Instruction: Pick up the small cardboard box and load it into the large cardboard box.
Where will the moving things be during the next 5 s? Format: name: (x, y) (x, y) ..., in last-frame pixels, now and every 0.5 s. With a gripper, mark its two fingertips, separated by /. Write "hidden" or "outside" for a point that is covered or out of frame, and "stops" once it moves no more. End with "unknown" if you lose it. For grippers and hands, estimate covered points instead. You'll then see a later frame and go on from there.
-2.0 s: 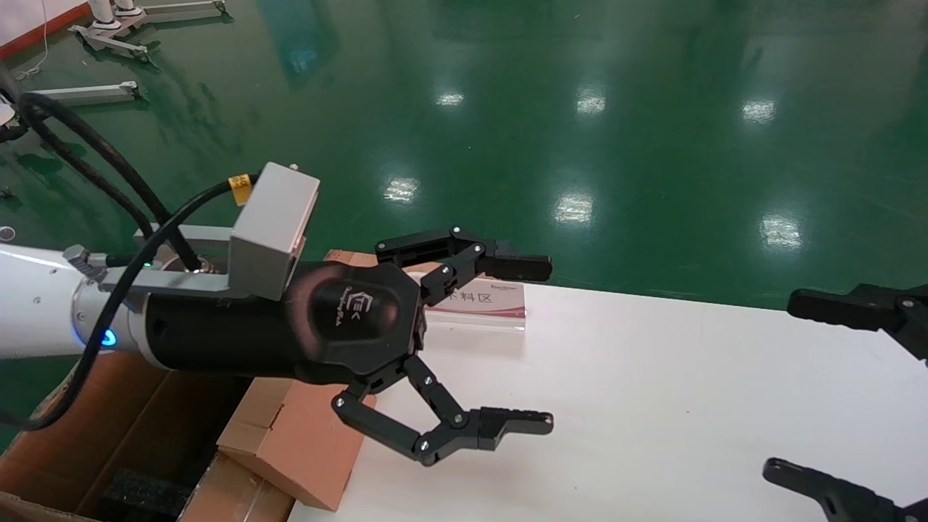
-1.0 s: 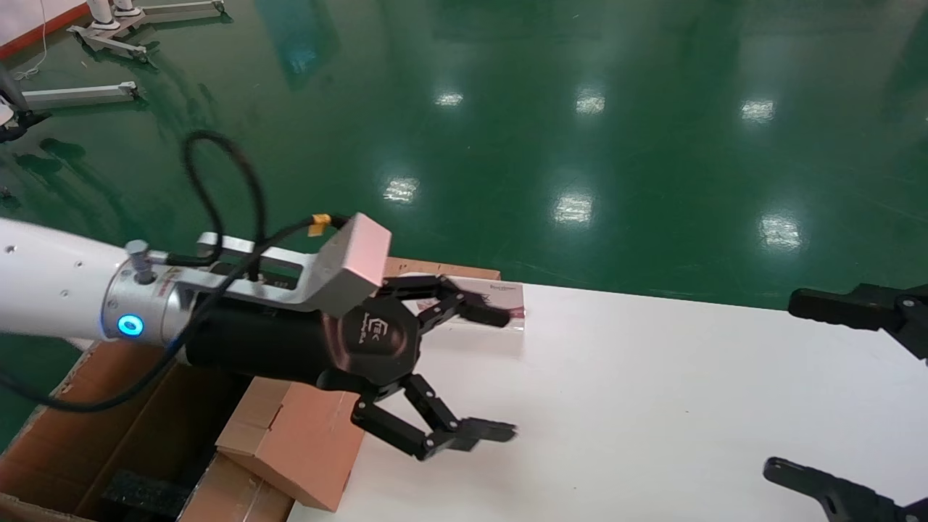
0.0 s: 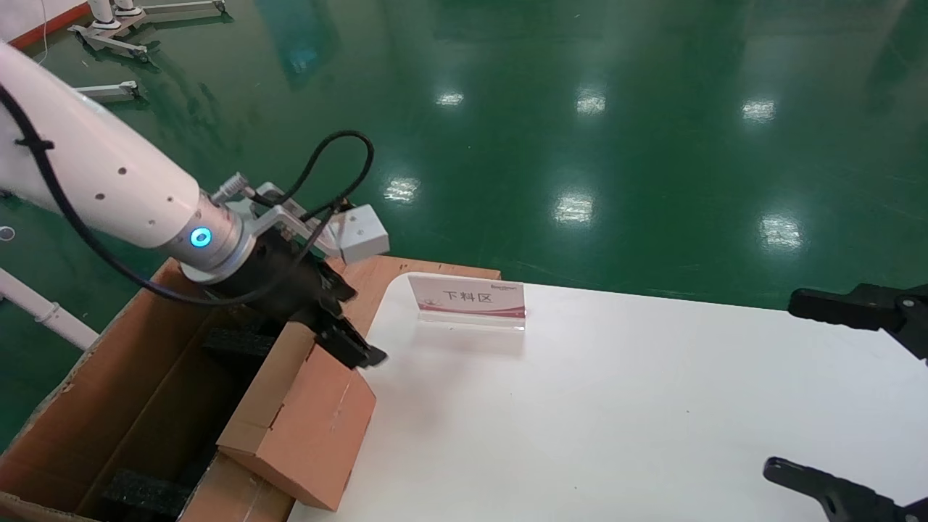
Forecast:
small cardboard box: (299, 416) (299, 416) (297, 420) (296, 422) (297, 422) (297, 422) (301, 421) (303, 410) (326, 297) (252, 157) (119, 197)
robot's left gripper: (389, 364)/(371, 309) (350, 355)/(325, 305) (328, 385)/(301, 336) (317, 412)/(289, 363) (322, 425)/(294, 376) (321, 424)/(294, 376) (319, 420)/(298, 383) (319, 408)/(308, 390) (341, 314)/(336, 308) (275, 174)/(270, 170) (146, 209)/(142, 204)
robot's right gripper: (887, 493)/(900, 333) (887, 493)/(900, 333) (887, 493)/(900, 333) (887, 493)/(900, 333) (887, 493)/(900, 333) (886, 491)/(899, 333) (872, 470)/(884, 342) (853, 430)/(861, 364) (849, 403)/(851, 385) stops

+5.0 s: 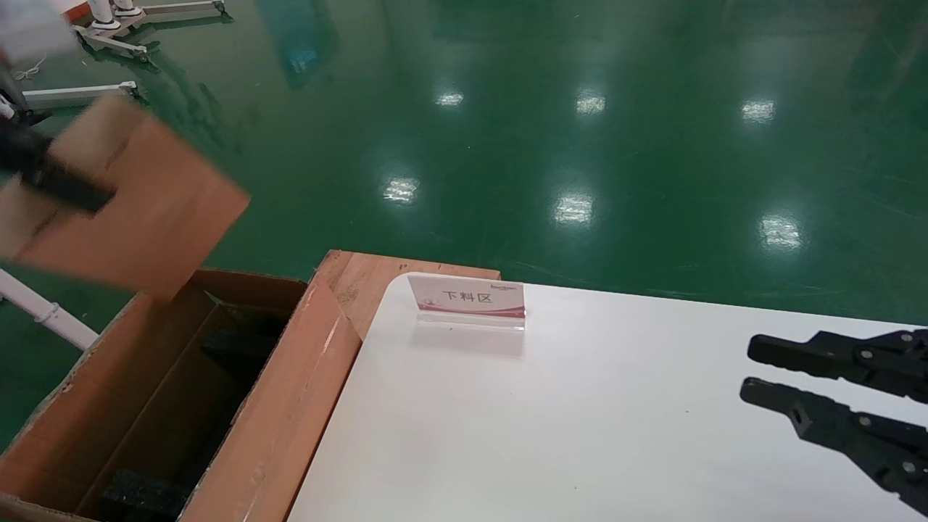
small cardboard box: (119, 197) (77, 345) (102, 365) (117, 383) (125, 392) (122, 391) (122, 391) (127, 399) (125, 410) (142, 419) (177, 429)
robot's left gripper: (146, 209)/(142, 204) (96, 336)/(91, 332) (116, 371)/(112, 368) (143, 384)/(139, 382) (153, 387)/(149, 384) (142, 380)/(138, 378) (137, 375)/(133, 373) (135, 386)/(132, 384) (131, 401)/(128, 398) (135, 405)/(130, 402) (138, 407)/(123, 398)
robot's right gripper: (849, 405)/(852, 384) (855, 435)/(863, 361) (874, 474)/(887, 340) (887, 492)/(900, 333) stops

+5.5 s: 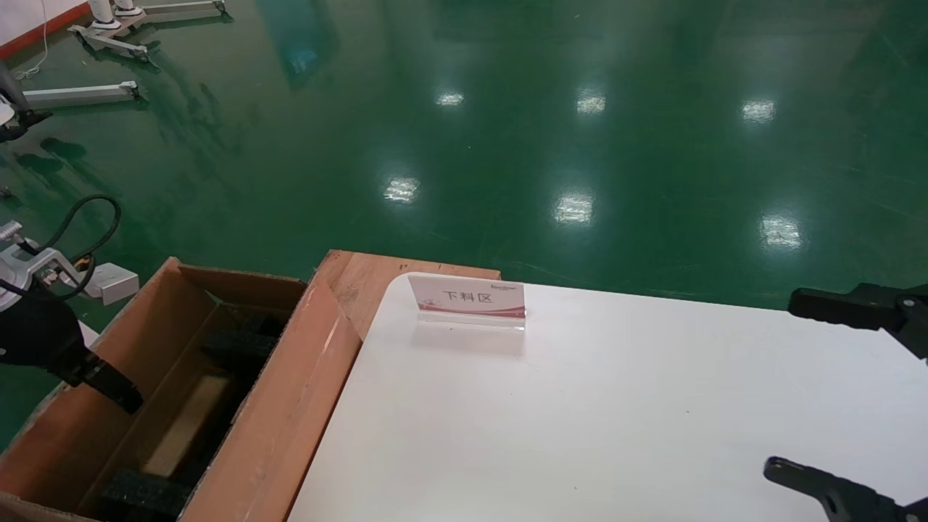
robot's left gripper: (144, 410)/(112, 390) (186, 359)/(153, 328) (265, 285)/(245, 240) (347, 299)/(336, 245) (459, 348)/(457, 280) (541, 397)/(544, 305) (568, 432)/(575, 307) (546, 443)/(553, 298) stops

